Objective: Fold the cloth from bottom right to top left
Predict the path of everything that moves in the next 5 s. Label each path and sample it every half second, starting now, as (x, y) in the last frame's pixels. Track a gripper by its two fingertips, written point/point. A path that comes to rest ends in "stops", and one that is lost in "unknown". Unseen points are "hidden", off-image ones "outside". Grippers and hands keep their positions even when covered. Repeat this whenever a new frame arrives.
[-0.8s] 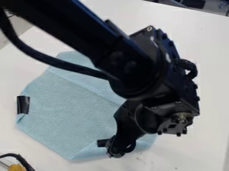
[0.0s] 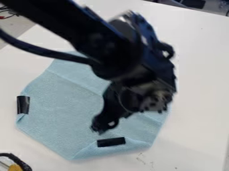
light blue cloth: (96, 103) (96, 103) (96, 103) (96, 103) (96, 101) (96, 100) (100, 103) (107, 105) (115, 96) (120, 94) (129, 92)
black robot gripper: (100, 133)/(120, 114) (54, 106)/(86, 99) (8, 98)/(40, 94) (2, 111)/(24, 107) (12, 107)/(26, 105) (22, 104)/(28, 103) (33, 95)/(36, 94) (56, 79)/(59, 79) (114, 56)/(118, 56) (139, 62)/(142, 62) (162, 69)/(165, 69)

